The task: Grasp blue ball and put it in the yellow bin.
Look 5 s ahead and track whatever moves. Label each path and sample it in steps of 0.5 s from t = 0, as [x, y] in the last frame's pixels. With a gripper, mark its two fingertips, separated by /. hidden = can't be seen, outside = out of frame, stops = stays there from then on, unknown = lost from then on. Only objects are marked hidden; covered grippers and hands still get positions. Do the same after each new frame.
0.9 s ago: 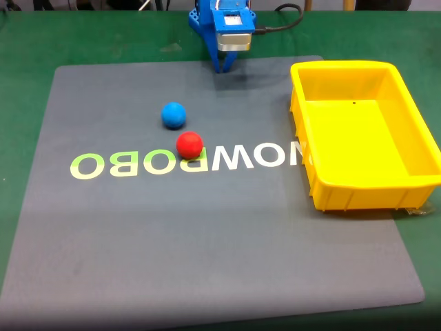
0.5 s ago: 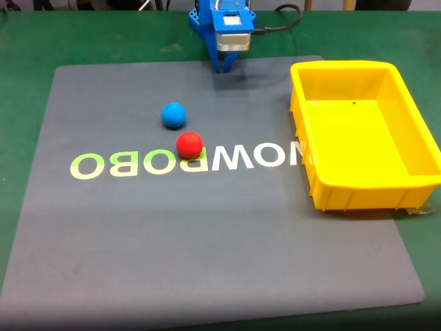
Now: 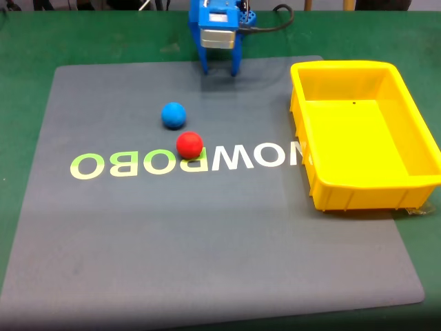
blue ball: [174, 114] [174, 114] [174, 114] [174, 114] [174, 114] [170, 114] [162, 106] [223, 44] [343, 39] [362, 97] [381, 146]
blue robot gripper: [206, 73]/[234, 74] [174, 74]/[214, 80] [155, 81]/[201, 89] [154, 98]/[199, 106] [153, 115]/[197, 122] [156, 123]/[184, 126] [151, 115]/[174, 120] [210, 57]/[237, 57] [333, 55]/[356, 49] [367, 71]/[395, 61] [365, 71]/[400, 60]

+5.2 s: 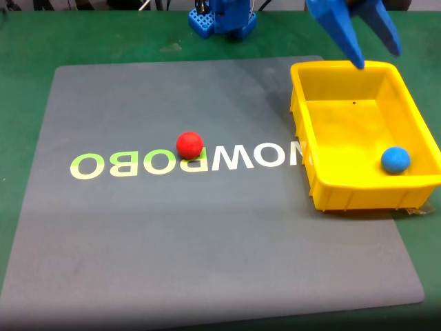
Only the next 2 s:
blue robot gripper: [361, 68]/[398, 55] [284, 59]/[302, 56] [218, 72]/[224, 71] [214, 74]/[221, 74] [214, 72]/[220, 72]

